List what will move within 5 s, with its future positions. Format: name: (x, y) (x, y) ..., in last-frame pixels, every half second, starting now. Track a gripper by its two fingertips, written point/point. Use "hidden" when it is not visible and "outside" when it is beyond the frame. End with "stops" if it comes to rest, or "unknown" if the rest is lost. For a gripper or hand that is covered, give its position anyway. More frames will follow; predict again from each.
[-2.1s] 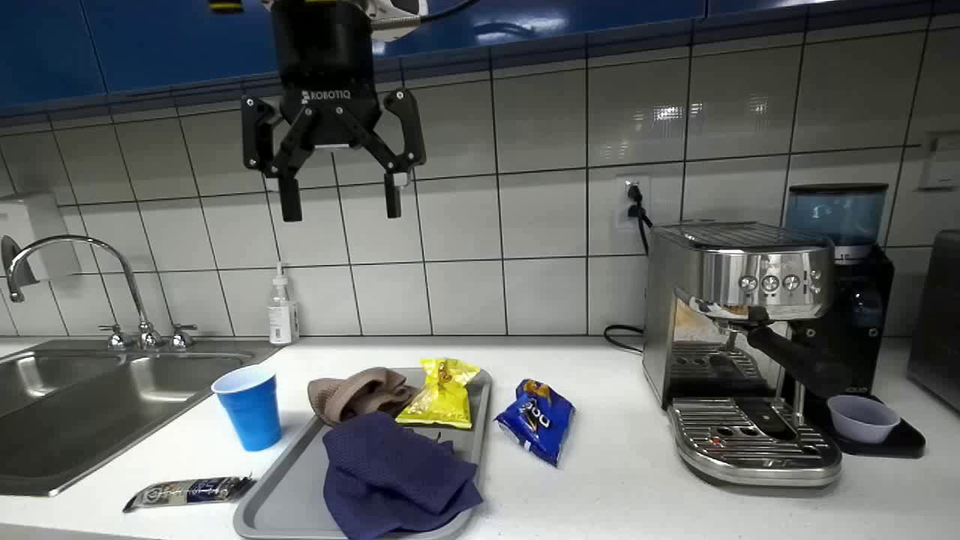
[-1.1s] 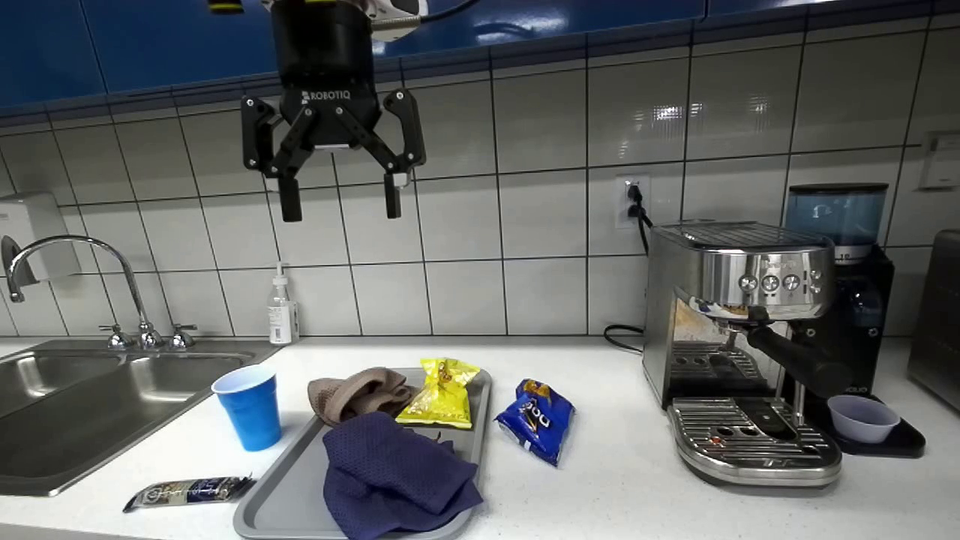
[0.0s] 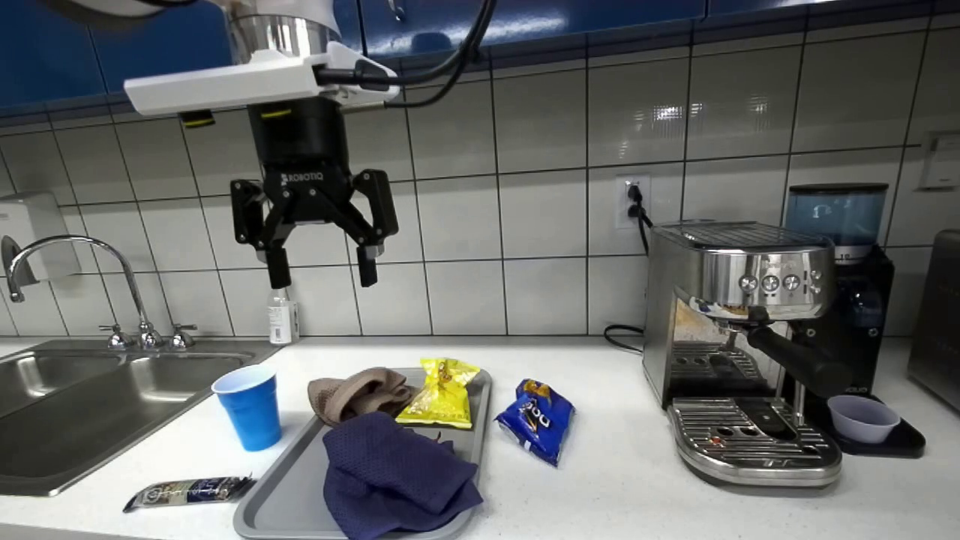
gripper: (370, 283)/(287, 287) (381, 312)/(308, 315) (410, 348)/(348, 347) (420, 365)/(361, 362) (420, 366)/(361, 363) (430, 376)/(375, 370) (438, 384)/(389, 375) (450, 379)/(404, 373) (461, 379)/(417, 375) (470, 380)/(427, 377) (467, 383)/(437, 381)

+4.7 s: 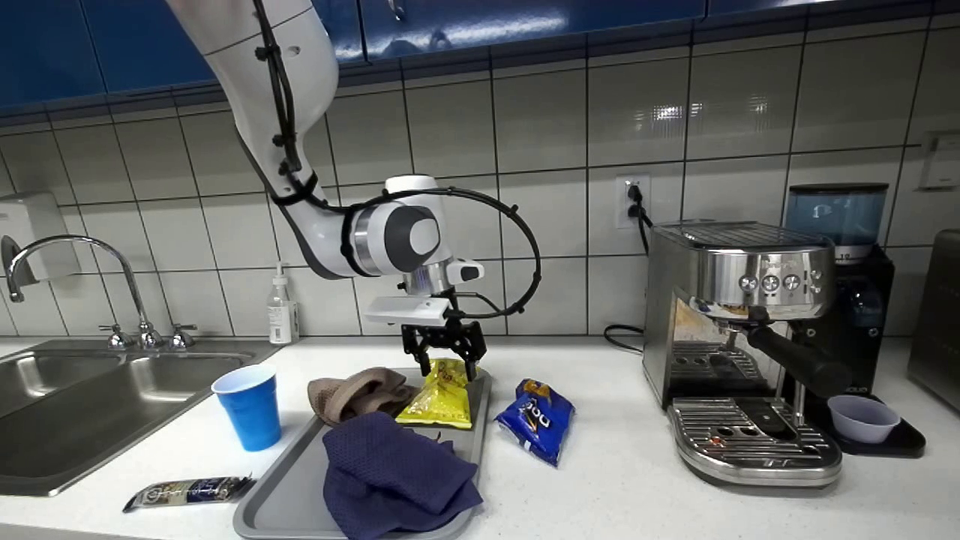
yellow chip bag: (441, 395) (445, 397) (456, 386) (466, 375) (477, 364) (486, 362) (496, 361) (513, 366) (522, 369) stops
gripper: (471, 379)/(428, 377) (463, 384)/(441, 383) (454, 385)/(453, 384) (462, 378)/(461, 378) (480, 349)/(480, 349) (487, 344)/(487, 344) (498, 346)/(498, 346) (518, 357)/(518, 357) (527, 356)/(521, 353) (533, 355)/(513, 345) (531, 350)/(503, 338)

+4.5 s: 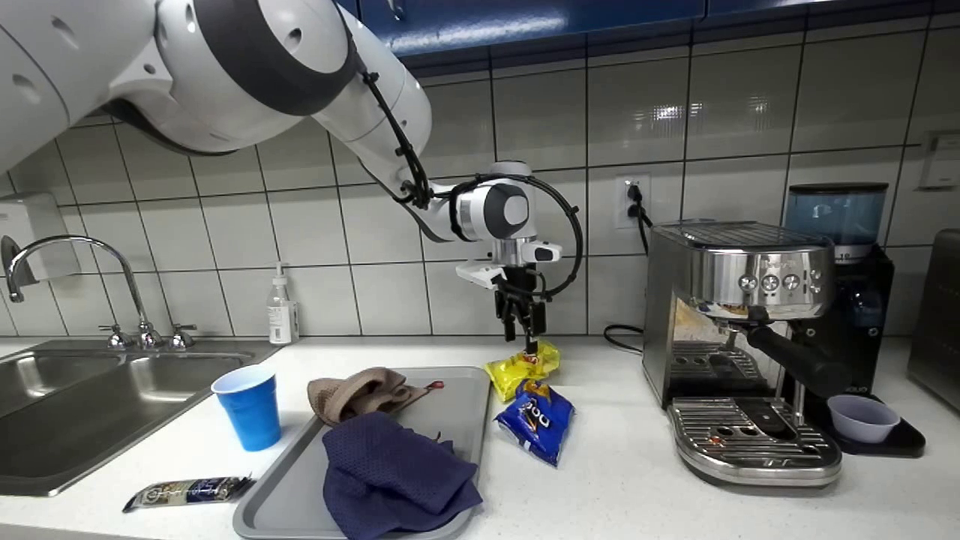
gripper: (534, 354)/(512, 344) (530, 350)/(502, 338) (525, 349)/(496, 338) (525, 347)/(496, 335) (499, 343)/(467, 332) (471, 344)/(432, 335) (436, 354)/(389, 350) (404, 361)/(352, 360) (383, 372)/(329, 373) (376, 376)/(323, 378) (379, 382)/(329, 386)

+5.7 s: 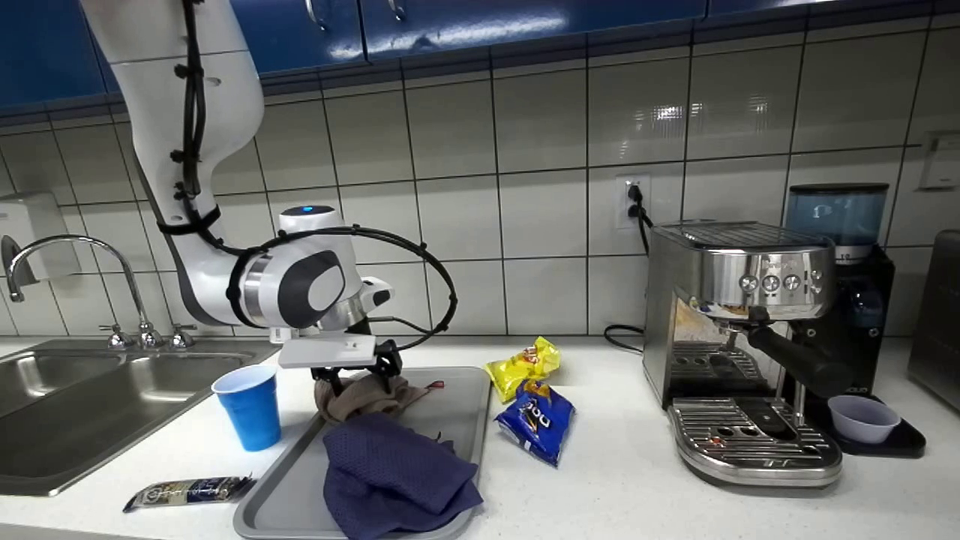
brown cloth: (365, 396) (371, 396) (378, 397) (383, 393) (382, 382) (368, 370) (349, 359) (332, 351) (314, 347) (296, 344) (282, 351)
gripper: (387, 390)/(340, 395) (398, 387)/(352, 393) (394, 393)/(367, 397) (387, 392)/(381, 392) (387, 369)/(381, 370) (374, 347)/(368, 347) (355, 331)/(349, 331) (340, 324)/(335, 323) (319, 319)/(314, 318) (303, 315)/(298, 314) (288, 321)/(283, 320)

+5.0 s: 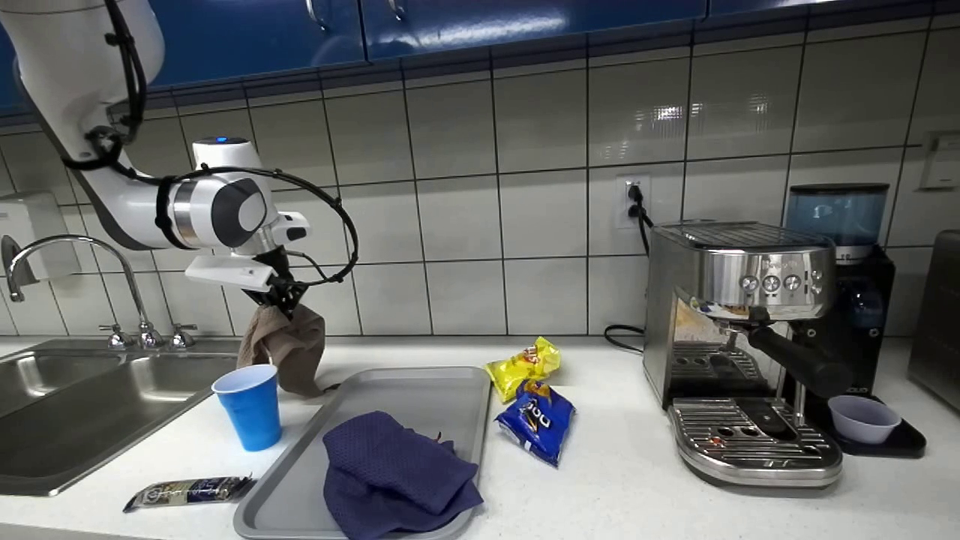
brown cloth: (282, 351) (279, 363) (276, 375) stops
gripper: (288, 321)/(283, 320) (289, 324)/(270, 322) (303, 318)/(264, 315) (316, 319)/(276, 315) (330, 313)/(291, 309) (332, 314)/(293, 310) (330, 314)/(291, 311) (327, 313)/(284, 309) (323, 316)/(276, 313) (315, 328)/(264, 326) (299, 350)/(246, 349)

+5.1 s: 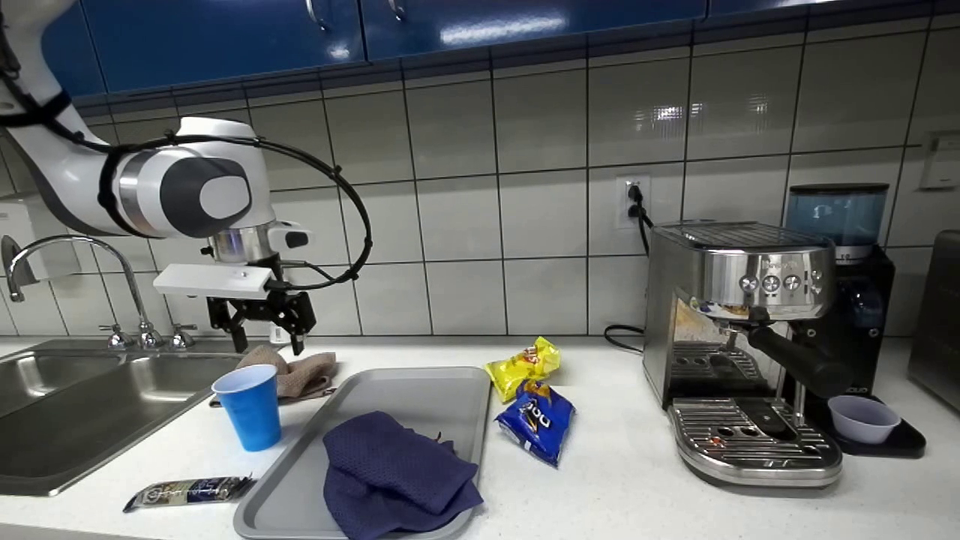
blue plastic cup: (249, 407) (249, 407) (249, 407) (249, 407) (249, 407) (250, 403) (254, 391) (258, 380) (286, 367) (326, 354) (351, 360)
gripper: (298, 351)/(245, 351) (293, 363)/(239, 362) (293, 375)/(239, 374) (296, 380)/(245, 379) (296, 382)/(246, 381) (285, 385)/(263, 385) (274, 383)/(272, 383) (277, 368)/(275, 368) (307, 347)/(305, 347) (347, 341)/(345, 340) (378, 348)/(376, 348)

